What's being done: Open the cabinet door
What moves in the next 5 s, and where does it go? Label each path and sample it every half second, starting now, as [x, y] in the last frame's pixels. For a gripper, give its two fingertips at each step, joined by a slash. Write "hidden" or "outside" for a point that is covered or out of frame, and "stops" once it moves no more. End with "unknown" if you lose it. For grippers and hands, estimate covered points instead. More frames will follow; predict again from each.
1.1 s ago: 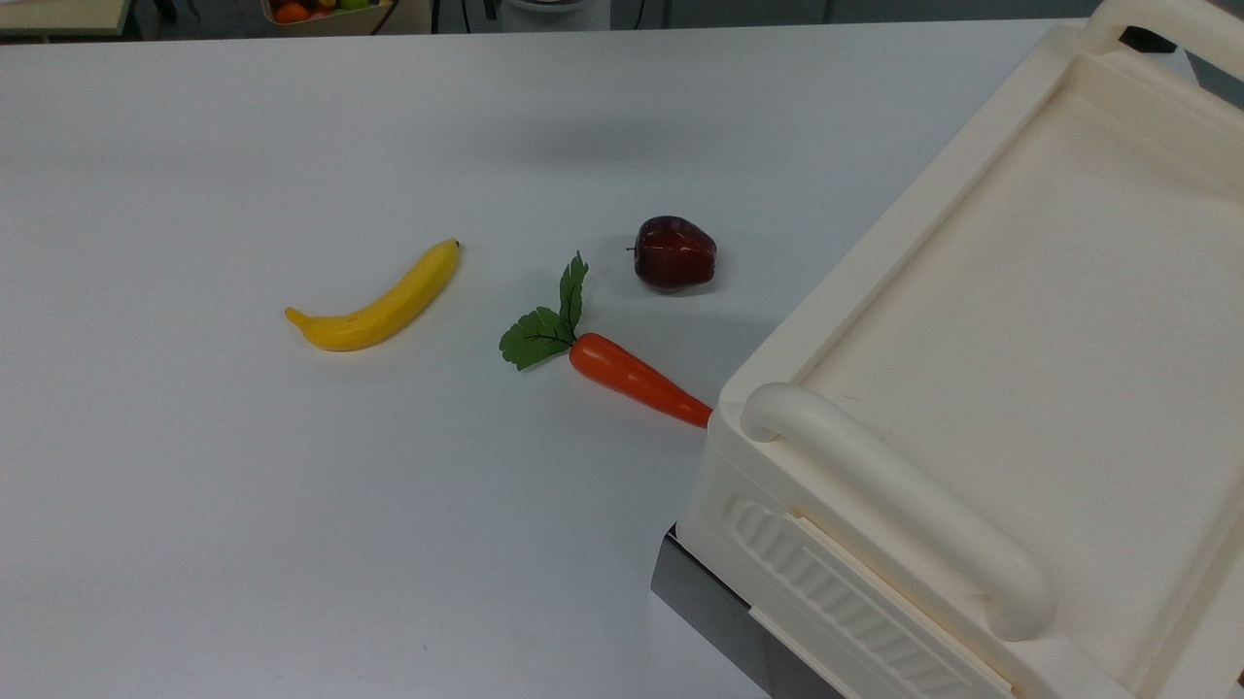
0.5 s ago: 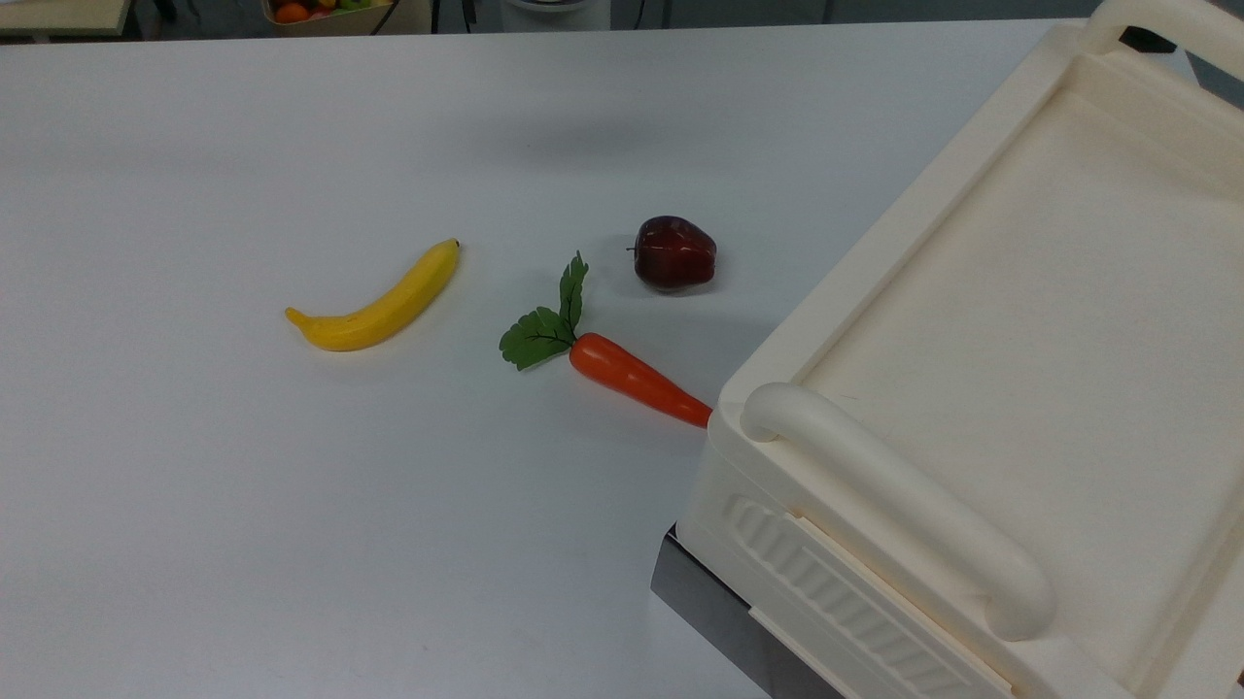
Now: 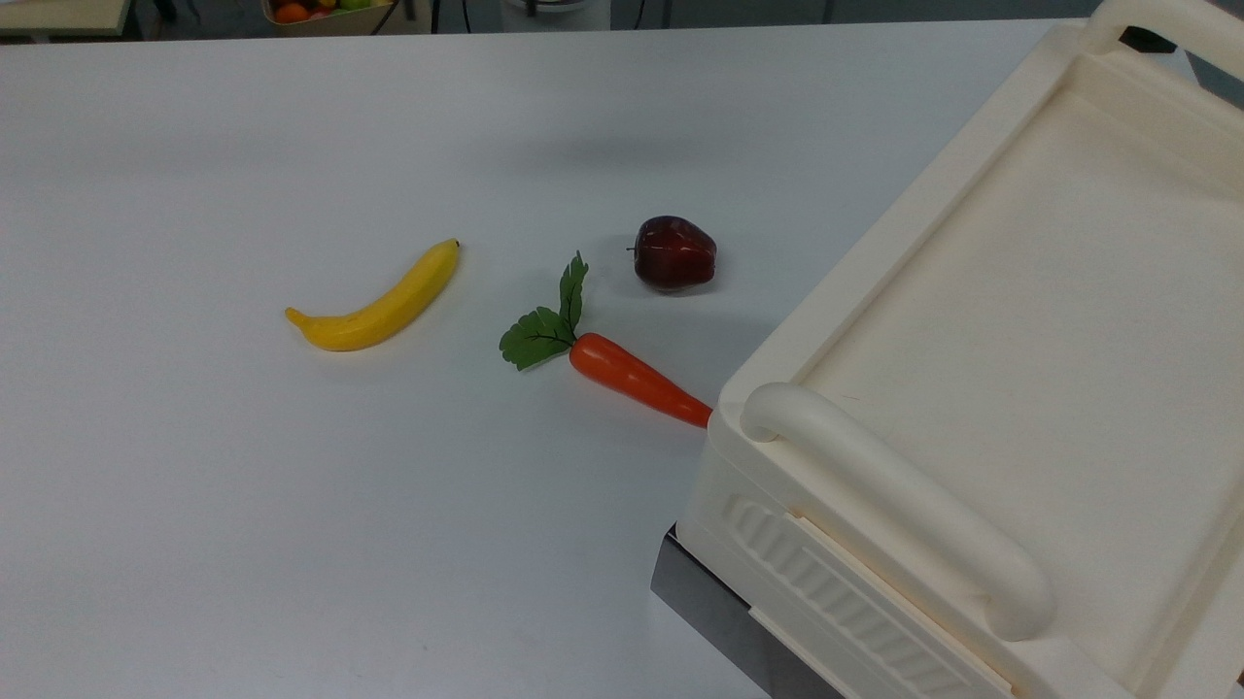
cream cabinet door with copper handle: hidden hidden hidden hidden hidden hidden [853, 274] [840, 269] [828, 264] stops
gripper: [414, 11]/[524, 6] [572, 22]/outside [744, 90]/[831, 18] [865, 188]/[941, 120] [920, 195]/[960, 155] [936, 183]/[948, 170] [929, 177]/[940, 166] [890, 160]/[903, 147] [801, 117]/[855, 65] [796, 43]/outside [915, 6]/outside

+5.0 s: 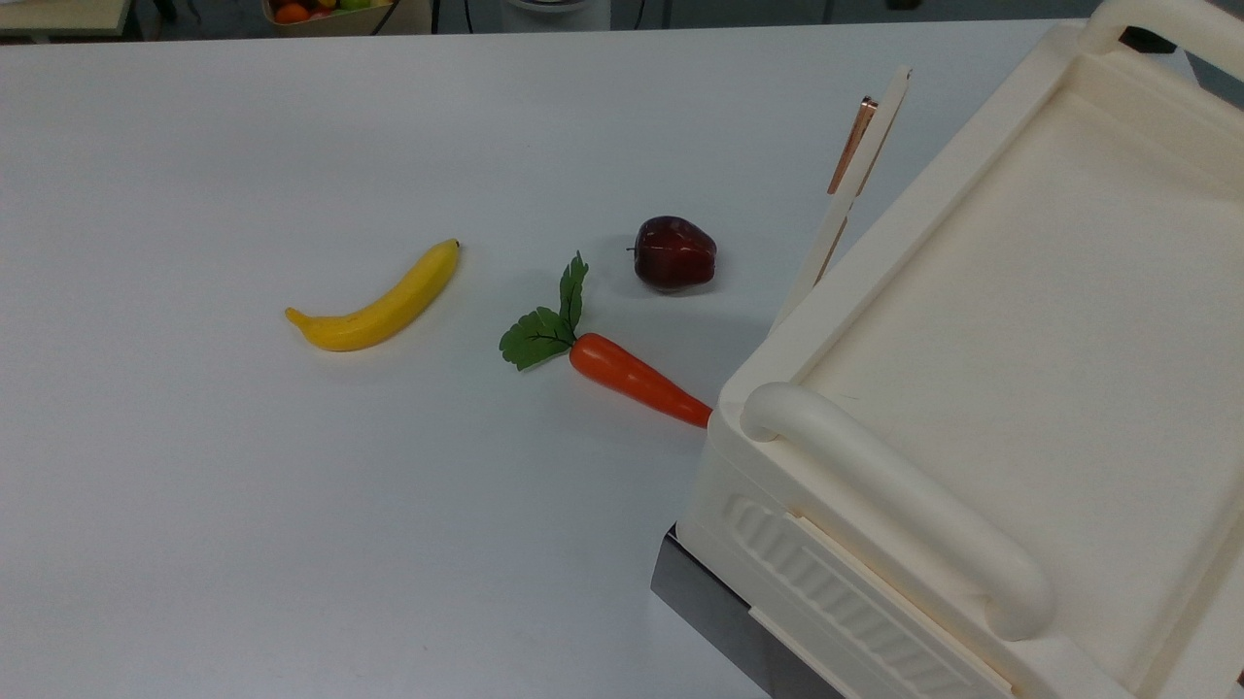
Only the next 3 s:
cream cabinet door with copper handle: [820, 260] [814, 260] [780, 259] [694, 268] [598, 294] [554, 331] [540, 348]
gripper: [909, 6]/outside [948, 59]/outside [873, 122]/[960, 49] [730, 143]/[833, 80] [596, 139]/[708, 86] [518, 121]/[628, 81] [432, 97]/[543, 81]

